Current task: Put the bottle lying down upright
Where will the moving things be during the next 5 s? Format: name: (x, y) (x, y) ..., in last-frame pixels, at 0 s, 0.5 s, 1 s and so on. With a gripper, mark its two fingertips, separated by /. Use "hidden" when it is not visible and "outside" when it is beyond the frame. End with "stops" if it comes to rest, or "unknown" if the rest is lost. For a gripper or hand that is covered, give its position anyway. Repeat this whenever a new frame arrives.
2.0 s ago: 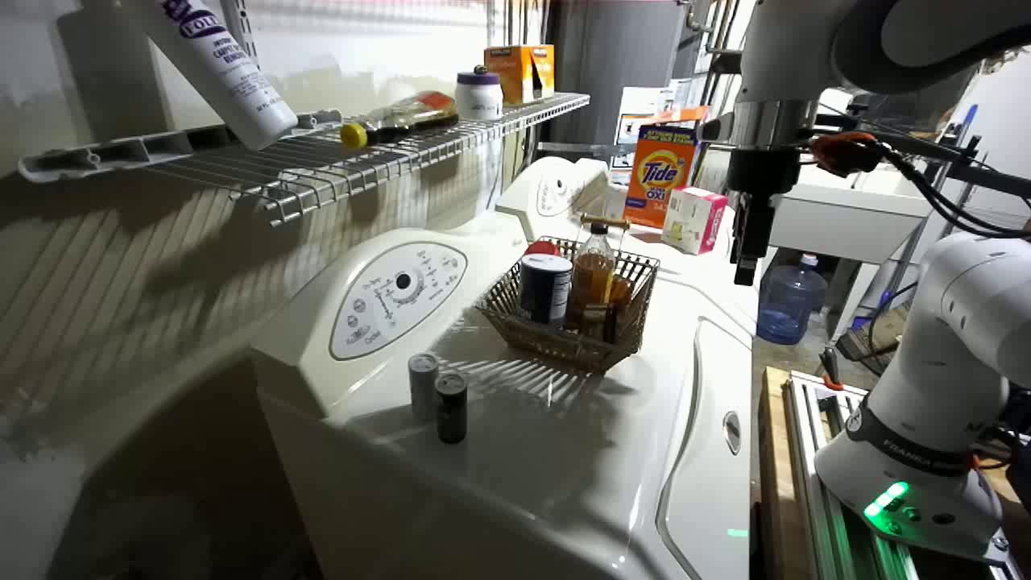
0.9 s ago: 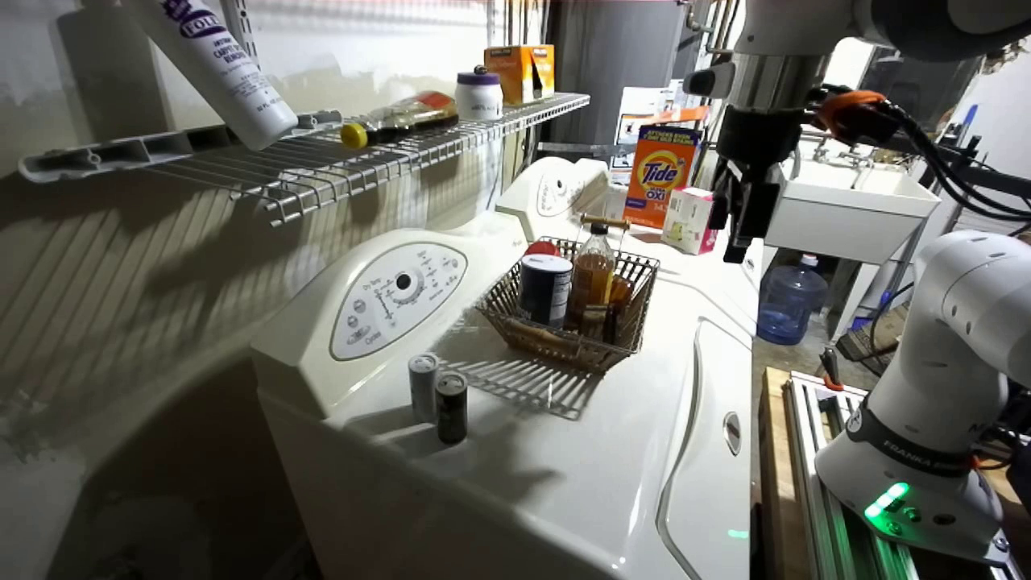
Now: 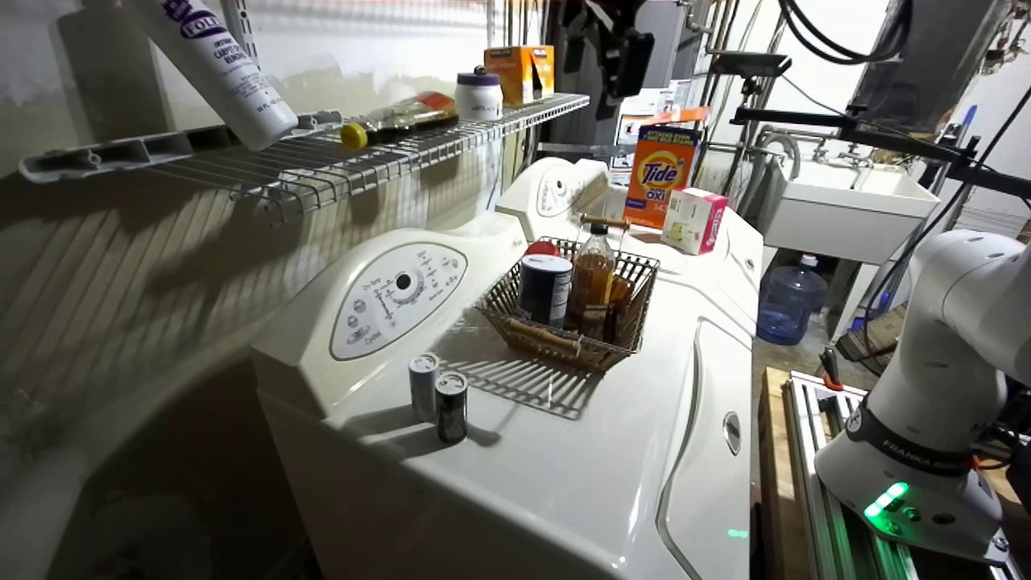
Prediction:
gripper: (575, 71)/(605, 115) (548, 59)/(580, 103) (500, 39)/(542, 89) (439, 28)/(495, 78) (394, 55)/(453, 97) (374, 67)/(431, 105) (356, 78)/(411, 114) (350, 98)/(406, 129) (355, 105)/(409, 131) (354, 108)/(406, 133) (362, 122)/(403, 141)

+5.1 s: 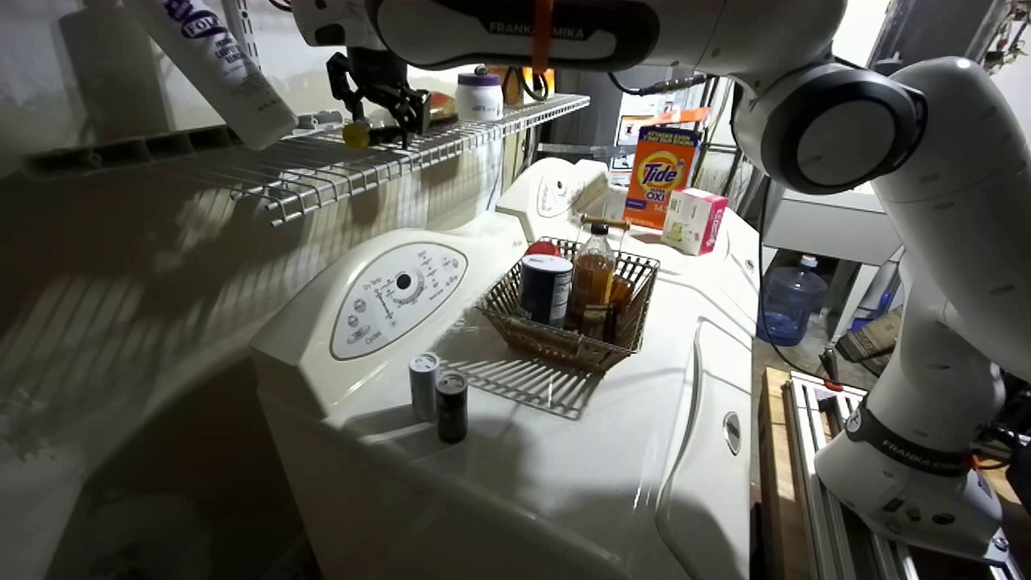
sauce bottle with yellow cap: (404, 118) (404, 118) (405, 118) (408, 117) (411, 115) (415, 106) (416, 92) (410, 80) (405, 73) (395, 70) (385, 69)
gripper: (362, 121)/(405, 141) (357, 109)/(409, 132) (355, 110)/(408, 134) (364, 127)/(400, 144) (369, 130)/(393, 141) (367, 104)/(388, 119) (370, 70)/(384, 87) (362, 46)/(368, 62) (354, 25)/(352, 38) (352, 14)/(344, 24) (343, 4)/(331, 10)

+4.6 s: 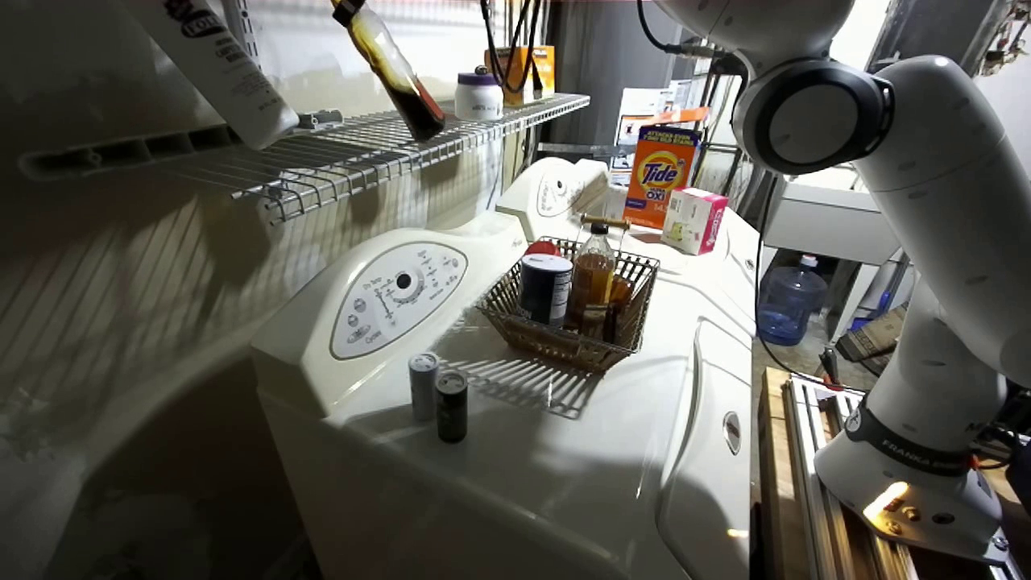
sauce bottle with yellow cap: (393, 69) (382, 69) (381, 69) (380, 69) (386, 72) (384, 71) (375, 69) (365, 67) (348, 61) (340, 54) (327, 52)
gripper: (349, 8)/(341, 18) (343, 4)/(331, 10) (344, 4)/(329, 9) (343, 5)/(329, 10) (347, 6)/(337, 13) (343, 8)/(332, 14) (338, 8)/(325, 11) (332, 1)/(317, 2) outside outside outside

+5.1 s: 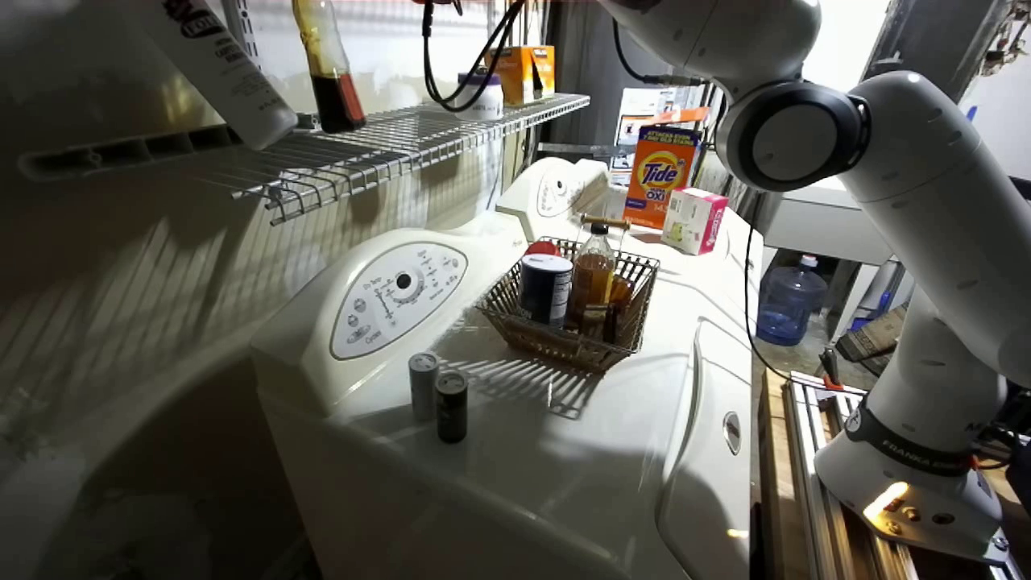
gripper: outside outside outside outside outside outside outside outside (323, 18)/(290, 17) (335, 32)/(307, 31) (341, 44)/(313, 42)

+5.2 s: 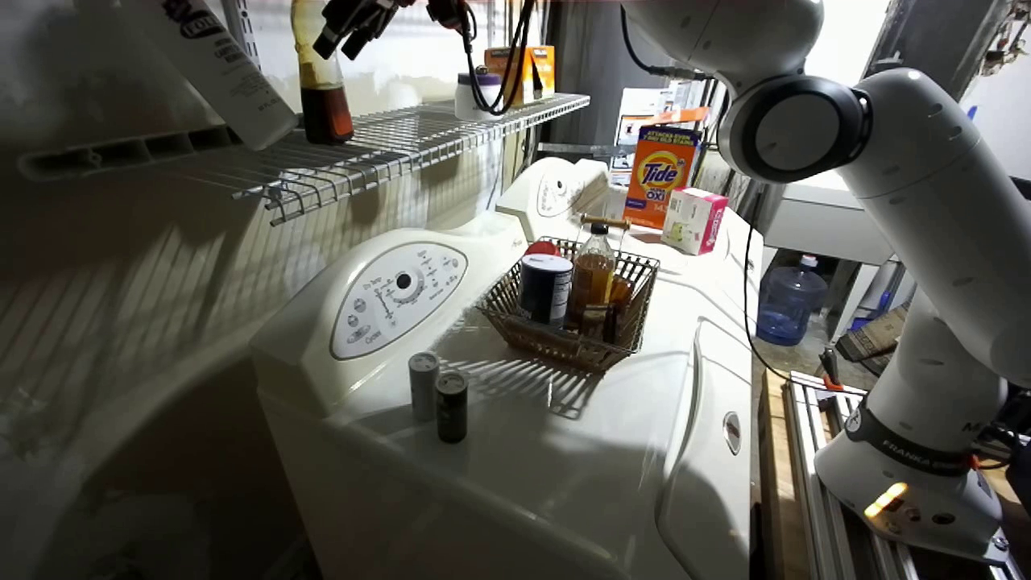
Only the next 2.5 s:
gripper: (347, 54)/(321, 52) (359, 74)/(337, 73) (381, 77)/(361, 81) (401, 79)/(384, 84) (444, 83)/(433, 89) (442, 61)/(435, 65)

